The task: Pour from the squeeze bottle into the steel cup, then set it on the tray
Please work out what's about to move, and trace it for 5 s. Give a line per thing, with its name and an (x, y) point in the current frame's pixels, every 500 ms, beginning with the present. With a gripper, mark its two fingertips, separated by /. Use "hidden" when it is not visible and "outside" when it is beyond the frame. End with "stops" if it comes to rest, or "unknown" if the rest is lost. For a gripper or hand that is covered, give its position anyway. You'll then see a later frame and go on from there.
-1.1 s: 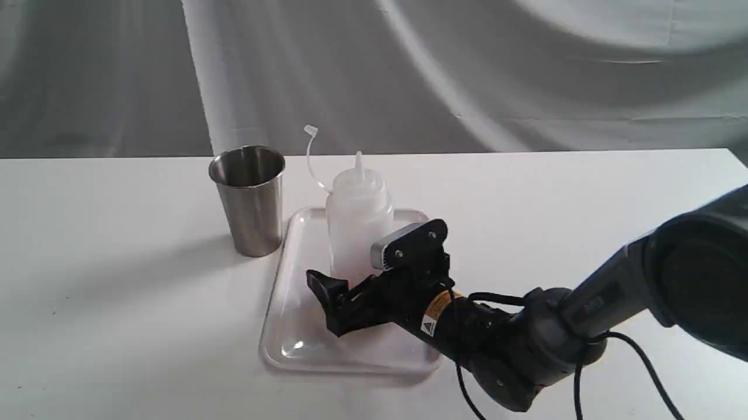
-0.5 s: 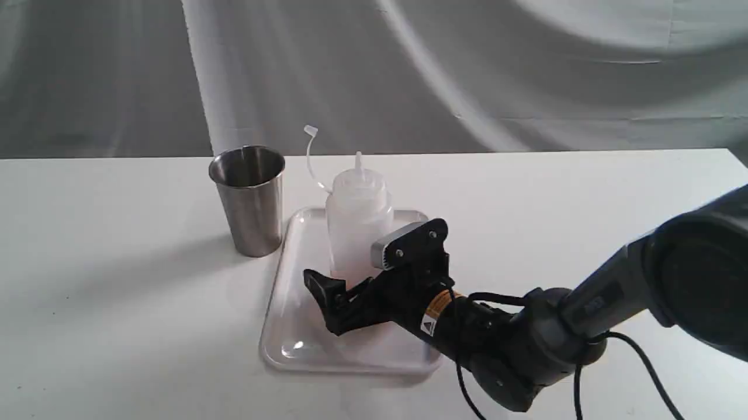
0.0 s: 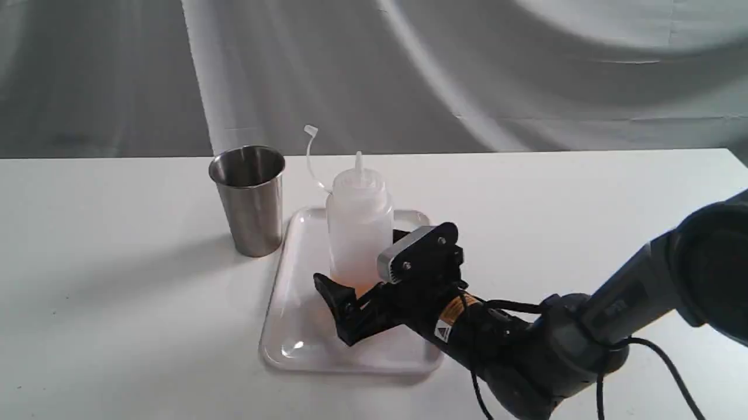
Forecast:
robot's right gripper: (320, 282)/(387, 239) (330, 275)/(400, 229) (354, 267)/(432, 215) (399, 255)/(490, 192) (488, 269)/(596, 190) (647, 292)/(693, 258) outside outside outside outside outside

